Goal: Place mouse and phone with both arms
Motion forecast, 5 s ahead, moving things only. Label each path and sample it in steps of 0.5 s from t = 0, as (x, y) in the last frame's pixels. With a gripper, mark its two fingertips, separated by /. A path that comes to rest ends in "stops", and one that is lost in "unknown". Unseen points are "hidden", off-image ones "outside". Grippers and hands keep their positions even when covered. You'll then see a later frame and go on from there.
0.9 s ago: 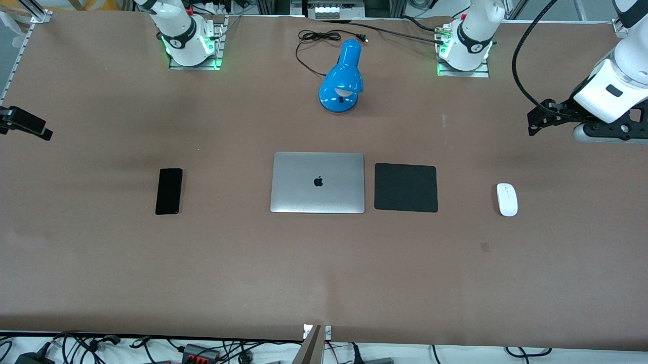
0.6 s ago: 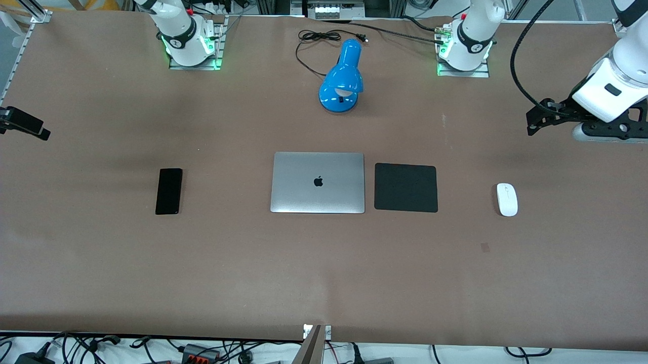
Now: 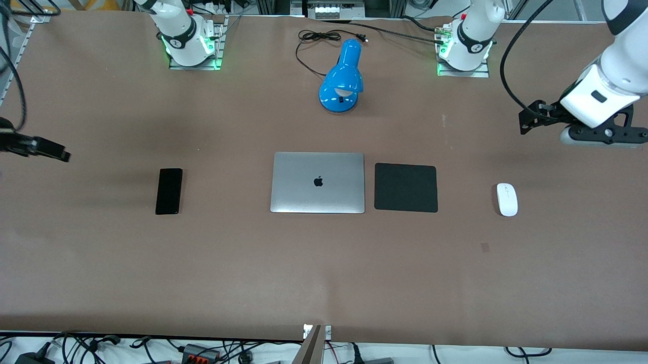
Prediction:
black phone: (169, 191) (169, 191) (169, 191) (170, 192) (173, 195) (176, 198) (195, 197) (220, 194) (235, 193) stops
robot's left gripper: (522, 132)/(563, 133) (522, 158)/(556, 157) (511, 196)/(541, 198) (495, 200)/(522, 202) (496, 201)/(515, 202) (499, 202)/(516, 203) (486, 188)/(506, 190) (417, 177)/(436, 177) (404, 185)/(421, 185) (400, 189)/(416, 188) (395, 189)/(420, 188)
robot's right gripper: (32, 154)/(68, 158) (128, 197)/(156, 198) (151, 189)/(176, 190) (155, 186)/(179, 187) (157, 187)/(181, 188) (161, 192)/(182, 192) (206, 191)/(227, 193) (221, 188)/(242, 189) (225, 189)/(246, 190) (207, 204)/(233, 210) (123, 193)/(150, 205)

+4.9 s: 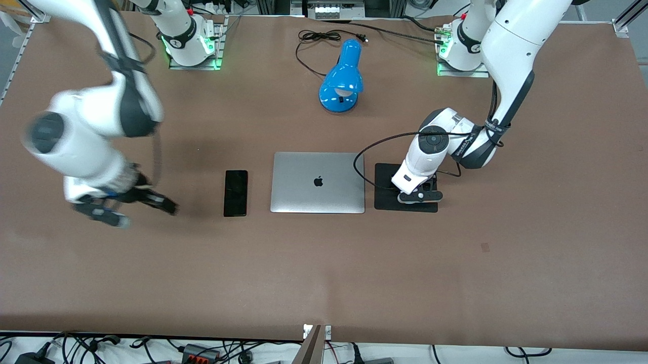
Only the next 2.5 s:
robot's left gripper: (397, 188)/(417, 187) (410, 189)/(439, 186) (448, 170)/(485, 169) (500, 146)/(537, 147) (533, 156)/(573, 158) (528, 135)/(568, 137)
robot's right gripper: (145, 201)/(172, 212) (80, 175)/(110, 188) (37, 146)/(72, 151) (20, 134)/(60, 140) stops

